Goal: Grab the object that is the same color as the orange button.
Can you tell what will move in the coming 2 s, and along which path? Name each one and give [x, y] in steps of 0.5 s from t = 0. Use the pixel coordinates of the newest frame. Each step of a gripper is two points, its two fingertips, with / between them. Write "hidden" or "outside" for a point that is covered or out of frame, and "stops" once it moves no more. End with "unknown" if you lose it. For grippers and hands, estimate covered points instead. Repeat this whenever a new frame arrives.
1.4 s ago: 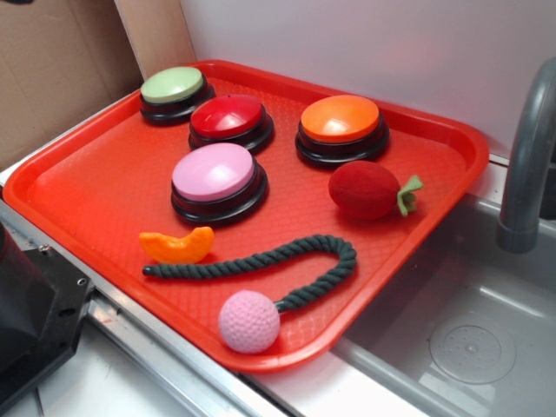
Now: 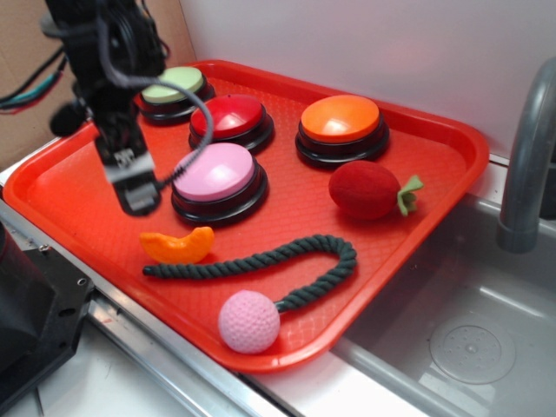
orange toy fruit slice: [177, 247] [177, 247] [185, 241] [189, 237] [165, 164]
robot's right gripper: [134, 157]/[153, 204] [154, 219]/[175, 266] [164, 240]/[180, 271] [173, 251]/[182, 269] [153, 193]/[166, 209]

